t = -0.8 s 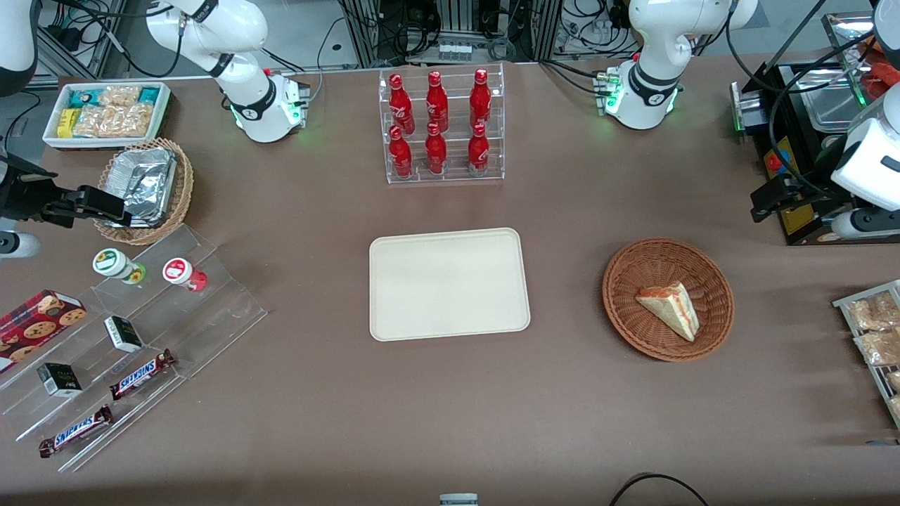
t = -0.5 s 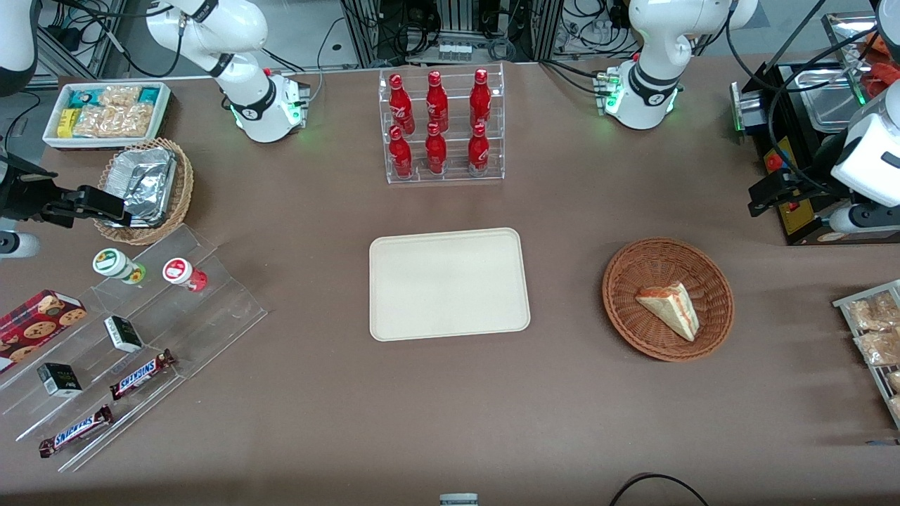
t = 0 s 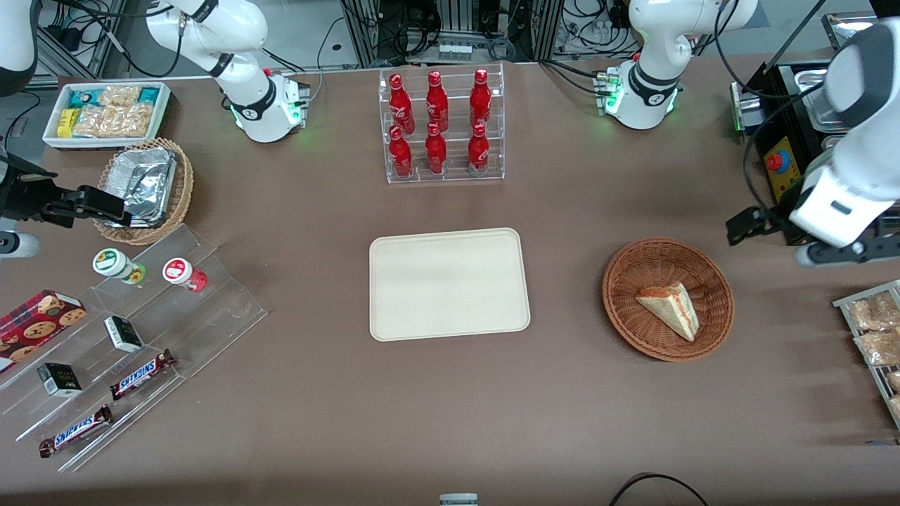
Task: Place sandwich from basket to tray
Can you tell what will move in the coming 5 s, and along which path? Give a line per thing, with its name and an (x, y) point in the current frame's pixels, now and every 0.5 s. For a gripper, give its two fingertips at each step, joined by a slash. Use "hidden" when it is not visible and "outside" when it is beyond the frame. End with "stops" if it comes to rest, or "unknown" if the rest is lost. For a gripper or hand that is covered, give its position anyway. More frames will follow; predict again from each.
triangular sandwich: (672, 308) (672, 308) (672, 308) (672, 308) (672, 308) (670, 311) (648, 302) (574, 291) (492, 286) (449, 286) (444, 286)
gripper: (732, 242)/(784, 236) (701, 286)/(737, 267) (683, 301)/(709, 276) (670, 310)/(695, 286) (663, 314)/(687, 290) (663, 310)/(675, 297) (660, 299)/(669, 292) (569, 273)/(578, 271) (479, 259)/(487, 259) (445, 270)/(453, 270) (439, 270)/(447, 271)

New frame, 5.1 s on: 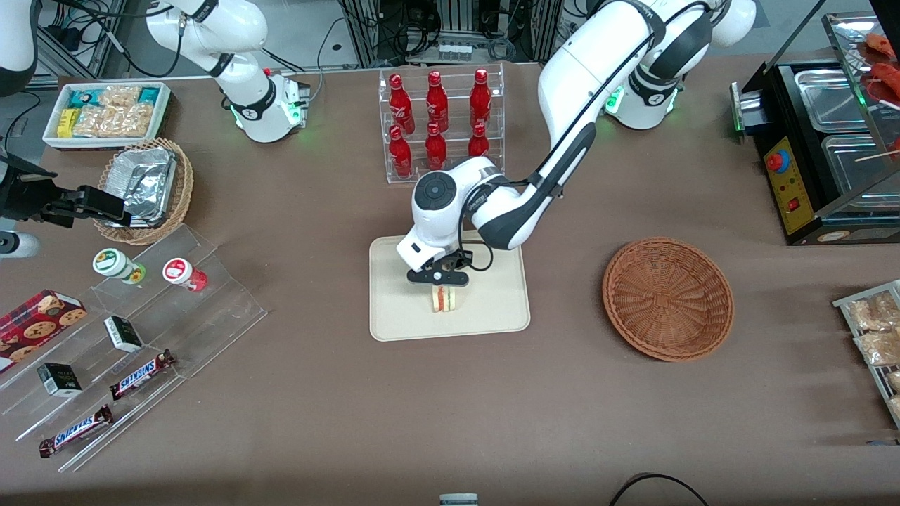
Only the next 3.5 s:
gripper: (440, 271)/(447, 271) (427, 273)/(459, 272) (443, 261)/(487, 254) (506, 261)/(554, 246) (595, 235)/(649, 223) (677, 209)/(733, 205) (736, 202)/(792, 198) (754, 208)/(811, 204)

